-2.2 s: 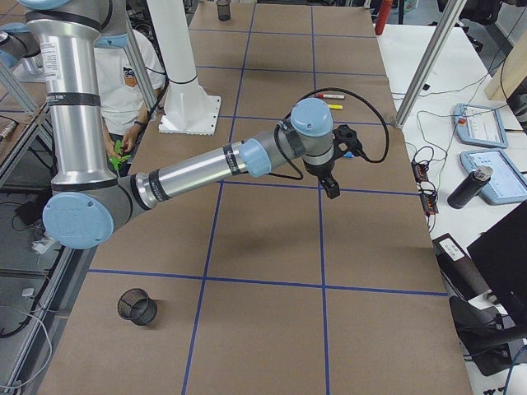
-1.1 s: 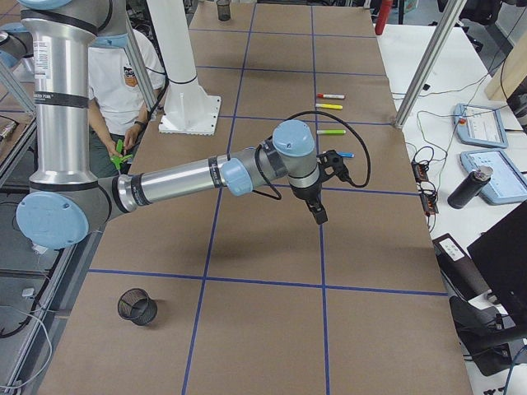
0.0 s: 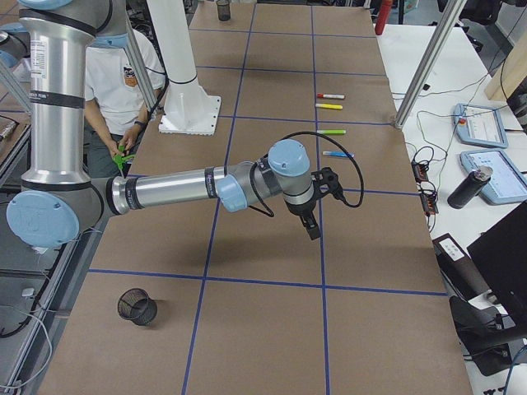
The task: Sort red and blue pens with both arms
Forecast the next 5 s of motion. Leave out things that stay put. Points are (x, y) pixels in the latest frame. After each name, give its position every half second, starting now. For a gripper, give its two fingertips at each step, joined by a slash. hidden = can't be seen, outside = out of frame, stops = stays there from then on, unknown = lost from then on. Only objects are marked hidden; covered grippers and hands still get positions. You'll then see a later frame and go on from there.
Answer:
robot's left gripper: outside outside (310, 10)/(307, 14) (318, 38)/(316, 44) (328, 63)/(326, 71) (333, 76)/(332, 85) (337, 84)/(336, 94) (337, 91)/(337, 99) (337, 94)/(337, 100) (337, 96)/(337, 101) (337, 99)/(337, 101)
robot's right gripper: (302, 211)/(314, 235) (297, 210)/(308, 235) (296, 210)/(306, 236) stops

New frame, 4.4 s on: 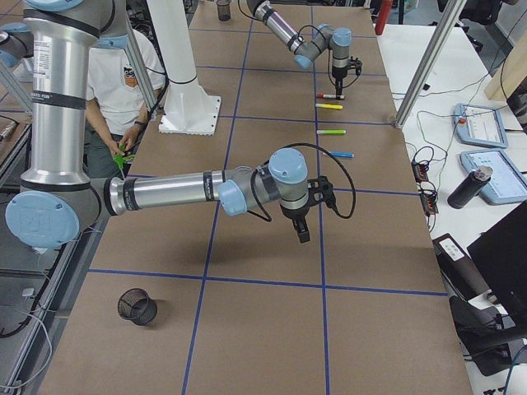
red and white marker pen: (330, 96) (332, 94) (333, 92) (335, 90) (329, 70) (322, 50) (310, 29) (298, 8) hidden hidden hidden
robot's left gripper: (337, 95)/(337, 101) (337, 98)/(337, 101) (338, 98)/(338, 100) (342, 93)/(342, 94) (338, 78)/(338, 79) (330, 51)/(330, 52) (316, 24)/(317, 25) (304, 8)/(305, 9) outside outside outside

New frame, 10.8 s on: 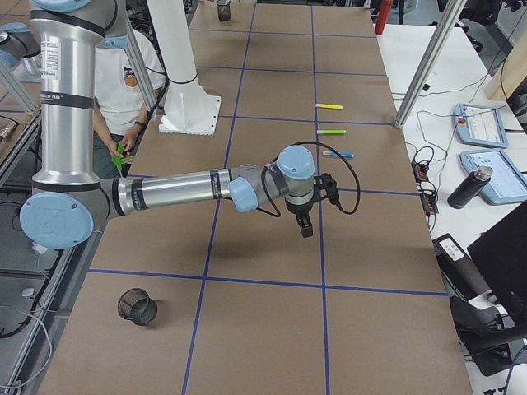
blue marker pen: (338, 154) (338, 154) (338, 154) (338, 154) (338, 154) (338, 154) (339, 154) (340, 154) (341, 153) (341, 157) (337, 170)
robot's left gripper: outside outside outside outside (314, 4)/(313, 10) stops
robot's right gripper: (297, 209)/(306, 233) (301, 201)/(308, 225) (314, 175)/(317, 197) (332, 154)/(332, 172) (343, 145)/(343, 160) (349, 146)/(349, 161) (346, 150)/(345, 161) (345, 154)/(345, 160) (345, 155)/(345, 158) (350, 155)/(350, 158) (345, 167)/(345, 171)

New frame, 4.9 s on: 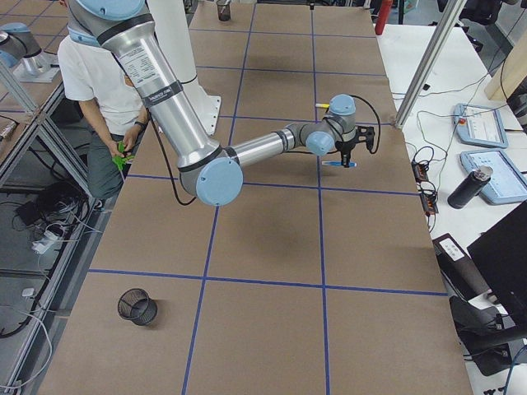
blue marker pen: (339, 164) (326, 195) (293, 231) (257, 269) (221, 299) (183, 299) (163, 293) (152, 291) (150, 293) (148, 295) (146, 298)
robot's right gripper: (347, 164)/(347, 167) (336, 193)/(335, 197) (305, 234)/(305, 239) (261, 269)/(260, 274) (220, 299)/(219, 305) (185, 297)/(182, 304) (164, 289)/(161, 295) (158, 287)/(155, 293) (156, 291)/(153, 296) stops

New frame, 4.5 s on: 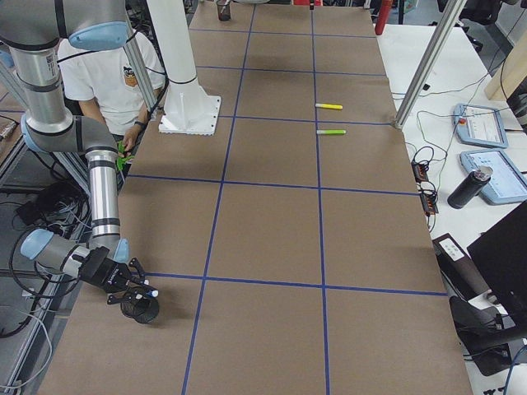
blue marker pen: (148, 295) (146, 298) (144, 301) (142, 303) hidden hidden hidden (141, 307) stops
robot's right gripper: (156, 292)/(153, 298) (155, 294)/(153, 300) (155, 296)/(152, 302) (157, 285)/(142, 311) (162, 291)/(144, 324) (195, 308)/(183, 346) (285, 282)/(287, 318) (333, 235)/(340, 264) (330, 220)/(337, 246) (320, 222)/(324, 248) (316, 220)/(319, 245)

